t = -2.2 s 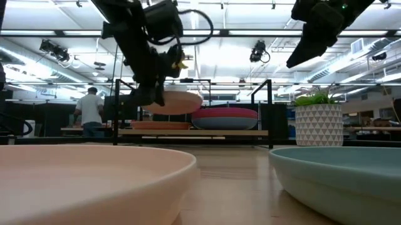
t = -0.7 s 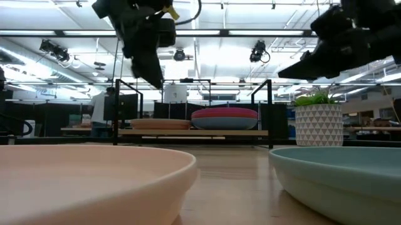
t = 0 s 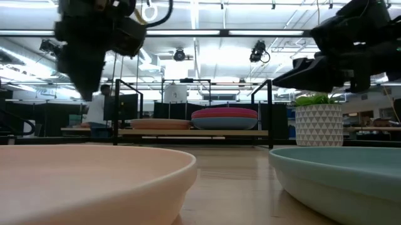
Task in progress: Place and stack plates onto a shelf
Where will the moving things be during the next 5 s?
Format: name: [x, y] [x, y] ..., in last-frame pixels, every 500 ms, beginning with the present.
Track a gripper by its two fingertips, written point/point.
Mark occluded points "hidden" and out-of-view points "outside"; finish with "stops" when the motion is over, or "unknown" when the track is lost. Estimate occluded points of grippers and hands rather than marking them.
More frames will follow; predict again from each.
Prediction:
pale pink plate: [88, 185] [88, 185] [88, 185] [88, 185] [88, 185] [90, 185] [96, 185] [98, 185] [114, 186] [161, 187] [182, 187]
light teal plate: [346, 181] [346, 181] [346, 181] [346, 181] [346, 181] [346, 181] [346, 181] [346, 181] [346, 181] [354, 180] [360, 179]
robot's left gripper: [86, 101]/[92, 91] outside outside outside outside outside outside outside outside outside outside
robot's right gripper: [276, 84]/[271, 83] [260, 90]/[255, 87] [249, 89]/[245, 85] [250, 89]/[245, 85] [253, 94]/[248, 91] [261, 100]/[255, 97] [262, 101]/[255, 99] stops

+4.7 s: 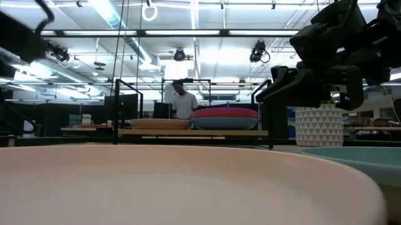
dark green plate: hidden [55, 87] [136, 90] [172, 98] [180, 110] [179, 110] [186, 113] [172, 116] [138, 125] [136, 124] [140, 117]
pale pink plate: [182, 187] [182, 187] [182, 187] [182, 187] [182, 187] [182, 187] [182, 187] [155, 187] [138, 186] stops
robot's left gripper: outside [26, 82]/[26, 81] [98, 88]/[99, 88] [132, 99]/[133, 99] [138, 111]/[139, 110] [138, 111]/[139, 110] [150, 109]/[151, 109] [165, 109]/[165, 109] [146, 117]/[146, 117] [140, 132]/[139, 132] [139, 107]/[139, 106]
robot's right gripper: [262, 101]/[256, 99] [262, 104]/[256, 102] [260, 100]/[257, 94] [267, 100]/[264, 93] [275, 98]/[271, 90] [276, 98]/[271, 90] [276, 98]/[271, 90] [264, 93]/[261, 87] [253, 79]/[247, 72] [263, 90]/[249, 73] [253, 68]/[238, 52]

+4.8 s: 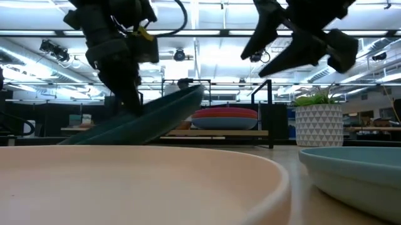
dark green plate: [134, 124] [149, 107] [163, 90] [170, 81] [175, 75] [173, 79] [167, 88] [177, 95] [185, 111] [189, 128] [198, 134]
robot's left gripper: [140, 115]/[140, 114] [149, 98]/[150, 98] [154, 86]/[155, 85] [154, 87]/[154, 86] [157, 85]/[158, 84] [157, 85]/[158, 84] [152, 92]/[153, 91] [159, 95]/[160, 95] [164, 123]/[164, 123] [169, 125]/[170, 125] [175, 121]/[177, 120]
robot's right gripper: [259, 74]/[242, 59] [249, 61]/[234, 39] [263, 50]/[247, 33] [270, 51]/[250, 30] [269, 54]/[250, 35] [269, 53]/[249, 35] [274, 60]/[252, 44] [269, 85]/[246, 67] [272, 87]/[250, 70] [276, 89]/[253, 73] [279, 95]/[257, 80]

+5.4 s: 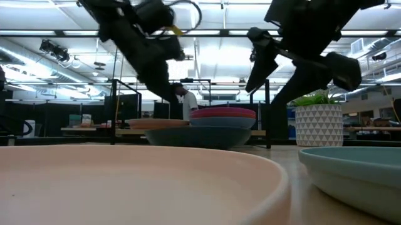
dark green plate: [198, 137] [199, 139] [199, 140] [203, 130] [213, 128] [217, 128] [215, 124] [214, 122] [214, 121] [214, 118] [204, 109]
robot's left gripper: [177, 104]/[177, 103] [144, 81]/[142, 79] [131, 79]/[129, 77] [147, 65]/[141, 66] [144, 51]/[137, 48] [135, 68]/[128, 65] [144, 76]/[135, 74] [155, 67]/[146, 66] [173, 96]/[155, 103] [175, 110]/[164, 118] [164, 115]/[161, 117]
robot's right gripper: [270, 107]/[247, 92] [252, 148]/[231, 132] [245, 158]/[231, 148] [248, 141]/[248, 141] [251, 131]/[251, 131] [254, 131]/[253, 131] [247, 125]/[246, 125] [247, 124]/[247, 124] [248, 123]/[247, 123] [246, 120]/[245, 120] [249, 72]/[243, 69]

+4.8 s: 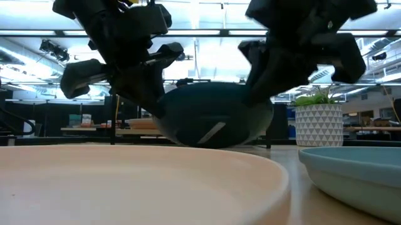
dark green plate: [212, 115] [190, 99] [179, 76] [157, 103] [157, 116] [157, 117] [157, 117] [157, 117] [172, 103] [190, 95] [207, 101]
orange plate: [158, 126] [158, 126] [158, 126] [158, 126] [158, 126] [158, 126] [158, 126] [158, 126] [153, 125] [150, 125] [150, 125]
robot's left gripper: [169, 114]/[164, 117] [157, 99]/[154, 99] [164, 75]/[163, 76] [152, 102]/[152, 103] [151, 107]/[149, 110] [151, 89]/[148, 92] [147, 110]/[145, 113] [143, 113]/[141, 115] [149, 106]/[149, 106] [192, 90]/[191, 90] [205, 95]/[205, 96]
robot's right gripper: [246, 103]/[242, 102] [271, 55]/[264, 55] [287, 89]/[279, 86] [284, 90]/[277, 88] [282, 86]/[275, 84] [280, 89]/[272, 87] [274, 89]/[266, 88] [273, 86]/[265, 86] [272, 85]/[265, 85] [270, 82]/[264, 83] [268, 78]/[262, 81]

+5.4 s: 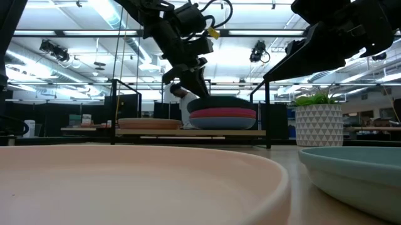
robot's left gripper: [207, 96]/[205, 98] [169, 104]/[168, 106] [170, 118]/[170, 121] [184, 107]/[185, 109] [143, 92]/[133, 84] [105, 56]/[89, 37] [108, 53]/[82, 41] [84, 67]/[3, 53] [135, 56]/[50, 42] [156, 101]/[45, 132] [172, 149]/[82, 192]
robot's right gripper: [271, 77]/[264, 79] [272, 81]/[264, 80] [266, 80]/[258, 78] [266, 80]/[259, 79] [273, 77]/[262, 78] [268, 69]/[257, 69] [264, 68]/[254, 70] [264, 65]/[254, 67] [266, 59]/[255, 63] [265, 57]/[255, 62] [270, 65]/[259, 69]

